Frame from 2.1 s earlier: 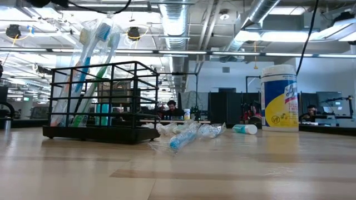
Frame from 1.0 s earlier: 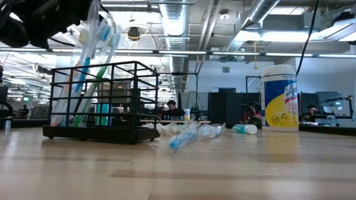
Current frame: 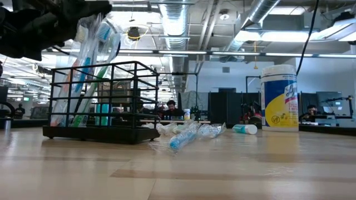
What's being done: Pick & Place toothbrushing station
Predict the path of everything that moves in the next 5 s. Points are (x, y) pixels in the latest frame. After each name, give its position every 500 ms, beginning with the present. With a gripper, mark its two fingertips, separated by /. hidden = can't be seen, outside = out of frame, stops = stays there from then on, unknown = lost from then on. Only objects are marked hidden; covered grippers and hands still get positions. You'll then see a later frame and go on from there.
wrapped purple toothbrush: (86, 63) (86, 69) (86, 75) (86, 79) stops
robot's left gripper: (111, 7)/(111, 7) (106, 21)/(105, 21) (107, 29)/(106, 28) (111, 39)/(109, 37) (112, 35)/(105, 29) (112, 20)/(104, 12) (104, 5)/outside (108, 7)/outside (123, 54)/(121, 49) (120, 82)/(118, 80) (117, 92)/(114, 89)
robot's right gripper: outside outside outside outside outside (195, 5)/(196, 3) (198, 12)/(198, 10) (198, 12)/(198, 10) (198, 12)/(198, 10) (197, 11)/(198, 10) (195, 10)/(196, 9)

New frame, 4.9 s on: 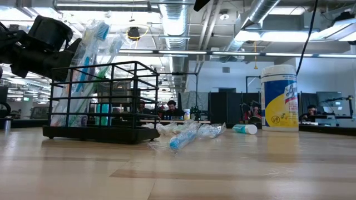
teal mouthwash bottle: (103, 111) (103, 111) (104, 111) (105, 111) (106, 110) (106, 108) (106, 106) (111, 76) (114, 48) (115, 22) (126, 12)
robot's left gripper: (117, 90)/(114, 87) (111, 105)/(108, 103) (110, 115)/(107, 114) (112, 119)/(109, 118) (115, 120)/(113, 119) (115, 117)/(115, 117) (113, 112)/(113, 112) (117, 87)/(117, 87) (120, 56)/(119, 56) (121, 26)/(119, 24) (135, 22)/(134, 20)
robot's right gripper: (196, 10)/(196, 9) (194, 10)/(195, 9) (194, 10)/(195, 9) (193, 10)/(194, 9) (193, 10)/(194, 9) (193, 11)/(194, 10) (177, 10)/(177, 10) (169, 13)/(169, 15) (159, 3)/(159, 5) outside outside

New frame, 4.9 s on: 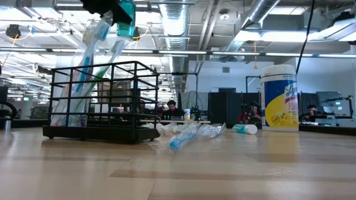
teal mouthwash bottle: (126, 14) (127, 3) (128, 4) (130, 4) (133, 7) (138, 3) (132, 9) (120, 17) (112, 26) (111, 40) (111, 56)
robot's left gripper: (133, 24)/(132, 23) (134, 10)/(133, 8) (136, 10)/(134, 9) (136, 11)/(135, 9) (137, 12)/(135, 9) outside outside stops
robot's right gripper: outside outside outside outside outside outside outside outside/(113, 3) (103, 13)/(105, 18) (105, 37)/(107, 42) (100, 30)/(103, 35)

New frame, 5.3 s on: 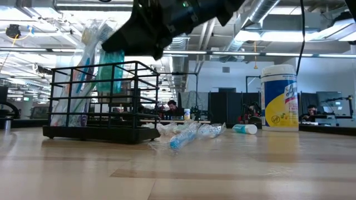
teal mouthwash bottle: (111, 65) (110, 73) (109, 81) (105, 87) (105, 90) (104, 105) (102, 122) stops
robot's right gripper: (104, 48)/(107, 53) (106, 56)/(109, 60) (101, 69)/(103, 72) (101, 74)/(104, 77) (100, 74)/(104, 78) (98, 71)/(104, 78) (95, 65)/(99, 72) (99, 54)/(102, 61) (124, 44)/(126, 51) (168, 63)/(170, 67) (196, 84)/(197, 85)

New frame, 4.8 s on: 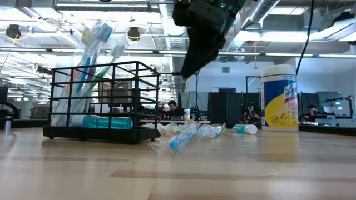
wrapped white toothbrush: (186, 128) (186, 128) (186, 128) (186, 128) (187, 129) (189, 130) (190, 126) (188, 109) (185, 89) (180, 66) (174, 47)
robot's right gripper: (182, 76)/(184, 78) (202, 90)/(203, 90) (197, 100)/(200, 100) (196, 116)/(202, 118) (194, 129)/(200, 132) (195, 136)/(198, 136) (196, 129)/(196, 129) (192, 102)/(192, 102) (188, 69)/(188, 69) (184, 35)/(184, 35) (177, 10)/(177, 10)

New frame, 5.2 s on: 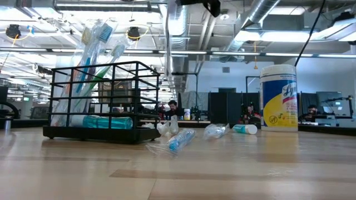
wrapped white toothbrush: (171, 40) (168, 23) (165, 14) (166, 15) (166, 18) (161, 17) (148, 11) (131, 10) (116, 34) (102, 53) (95, 57)
robot's left gripper: outside (159, 7)/(159, 6) (164, 1)/outside (173, 5)/(174, 5) (175, 1)/(175, 1) (175, 1)/(175, 1) outside outside (125, 14)/(125, 13) (116, 16)/(116, 16) (114, 12)/(114, 11)
robot's right gripper: (176, 2)/(176, 2) outside outside outside outside outside outside stops

